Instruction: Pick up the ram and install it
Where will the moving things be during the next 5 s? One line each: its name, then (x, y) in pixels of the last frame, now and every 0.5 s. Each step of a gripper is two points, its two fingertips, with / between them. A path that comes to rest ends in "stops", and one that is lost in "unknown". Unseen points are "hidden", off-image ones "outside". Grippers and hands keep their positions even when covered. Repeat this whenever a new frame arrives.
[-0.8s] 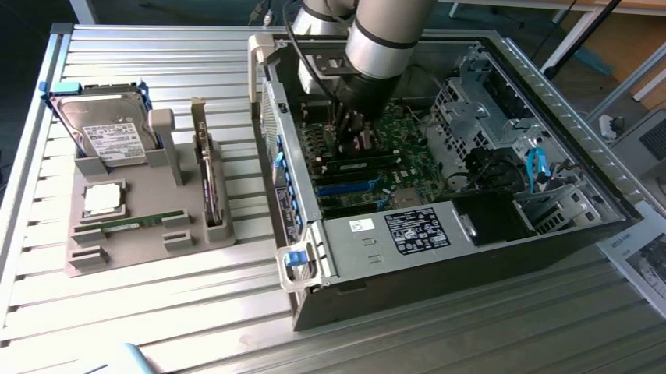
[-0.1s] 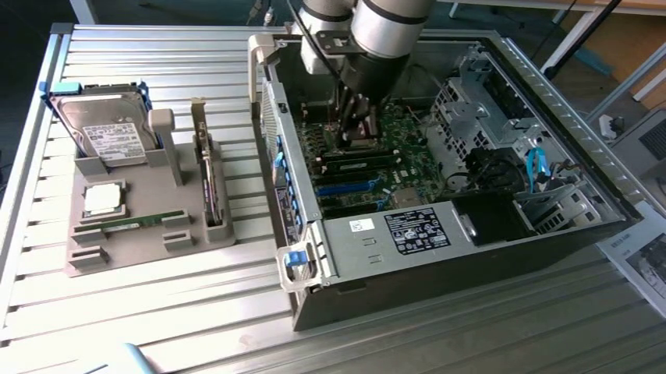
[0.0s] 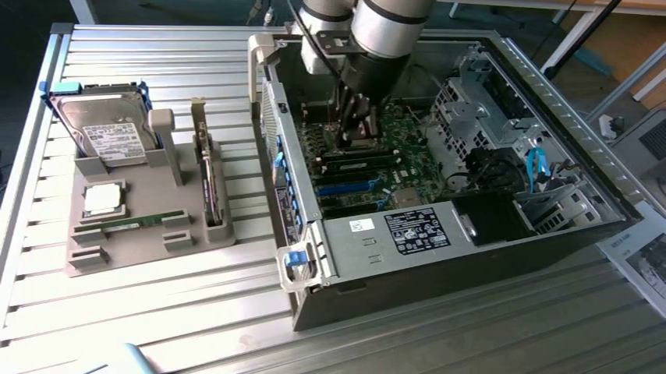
black robot gripper: (346, 137)/(376, 134) (358, 135)/(390, 131) (376, 134)/(409, 130) (393, 133)/(428, 129) (399, 132)/(433, 128) (404, 131)/(439, 128) (409, 131)/(444, 127) (414, 130)/(450, 127) (413, 129)/(447, 128) (412, 128)/(444, 128) (411, 126)/(439, 129)

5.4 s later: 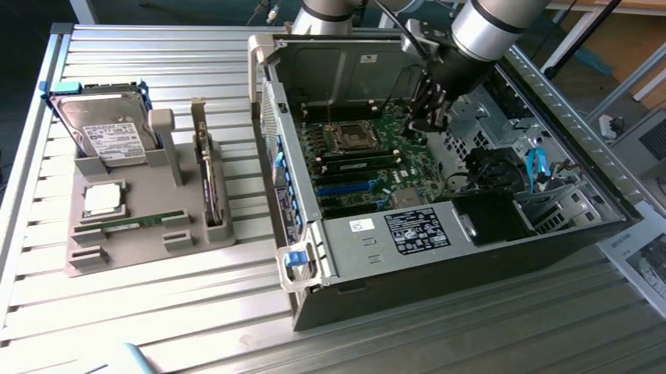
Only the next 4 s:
black robot gripper: (409, 125)/(434, 130) (408, 122)/(428, 130) (406, 119)/(423, 130) (405, 116)/(418, 130) (404, 113)/(413, 131) (403, 111)/(411, 131) (403, 108)/(411, 130) (402, 105)/(410, 129) (402, 102)/(410, 129)

